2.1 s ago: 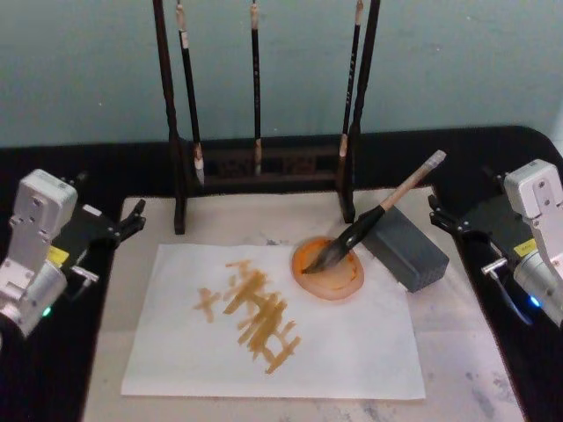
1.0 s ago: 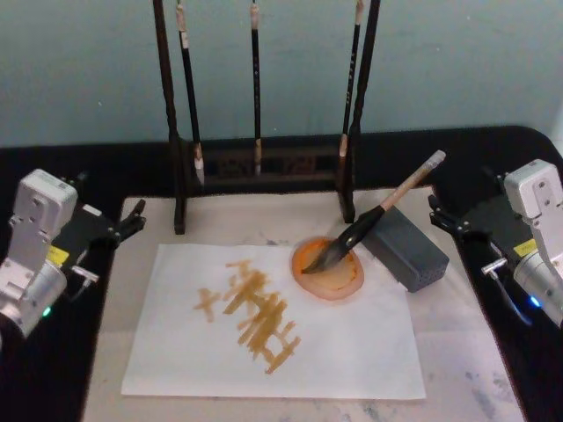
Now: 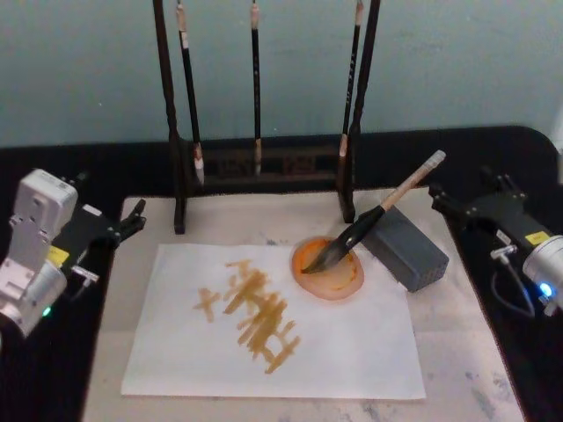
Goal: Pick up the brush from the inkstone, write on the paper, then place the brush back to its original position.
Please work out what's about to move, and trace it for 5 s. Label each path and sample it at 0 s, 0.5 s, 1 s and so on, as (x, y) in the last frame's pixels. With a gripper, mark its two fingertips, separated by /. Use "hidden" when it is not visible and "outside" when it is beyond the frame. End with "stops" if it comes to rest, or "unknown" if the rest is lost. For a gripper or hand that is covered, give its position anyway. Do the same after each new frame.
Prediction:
large calligraphy brush with wooden handle: (371, 216) (371, 216) (371, 216) (371, 216) (371, 216) (371, 217) (371, 216) (371, 213) (365, 203) (348, 184) (307, 204)
robot's right gripper: (434, 181)/(482, 167) (453, 165)/(477, 184) (438, 156)/(450, 184) (423, 145)/(437, 172) (420, 144)/(434, 170) (423, 149)/(431, 164) (428, 155)/(430, 160) (428, 152)/(431, 157) (428, 123)/(431, 128) (395, 97)/(399, 99) (325, 115)/(332, 112)

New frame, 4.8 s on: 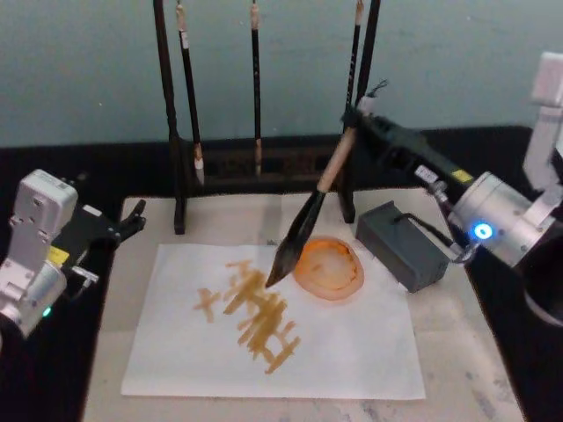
large calligraphy brush with wooden handle: (319, 193) (289, 219) (269, 237) (270, 238) (276, 229) (263, 231) (251, 241) (264, 239) (280, 224) (267, 226) (264, 235)
robot's right gripper: (350, 106)/(357, 105) (294, 135)/(302, 130) (268, 162)/(276, 156) (271, 163)/(279, 157) (284, 151)/(292, 145) (274, 153)/(282, 147) (250, 166)/(258, 159) (266, 165)/(274, 159) (287, 147)/(296, 142) (273, 145)/(281, 139) (252, 173)/(260, 165)

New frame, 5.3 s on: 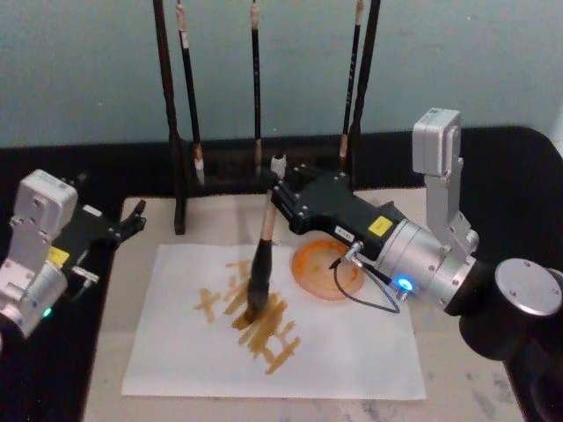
large calligraphy brush with wooden handle: (265, 241) (280, 224) (289, 212) (306, 192) (313, 186) (321, 181) (364, 165) (404, 188) (395, 208) (387, 218) (381, 220)
robot's right gripper: (265, 166)/(273, 159) (282, 150)/(290, 144) (294, 135)/(303, 129) (324, 111)/(333, 105) (324, 111)/(334, 105) (331, 99)/(340, 95) (439, 74)/(444, 78) (479, 125)/(481, 131) (460, 149)/(462, 156) (452, 157)/(455, 164) (441, 159)/(444, 165)

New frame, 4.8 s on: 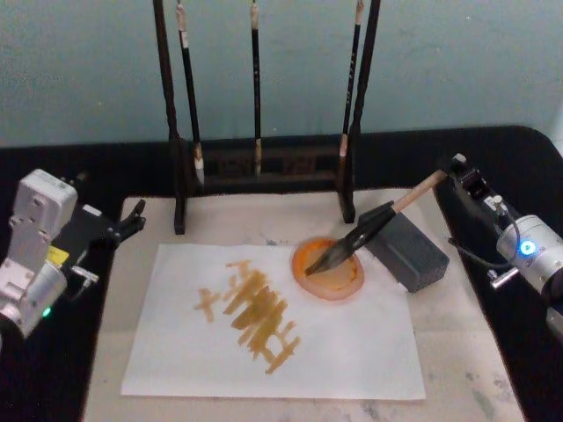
robot's right gripper: (445, 158)/(448, 164) (439, 164)/(442, 170) (439, 166)/(442, 173) (436, 162)/(443, 176) (432, 154)/(447, 183) (435, 158)/(455, 190) (458, 145)/(511, 148) (456, 169)/(519, 156) (452, 215)/(513, 205) stops

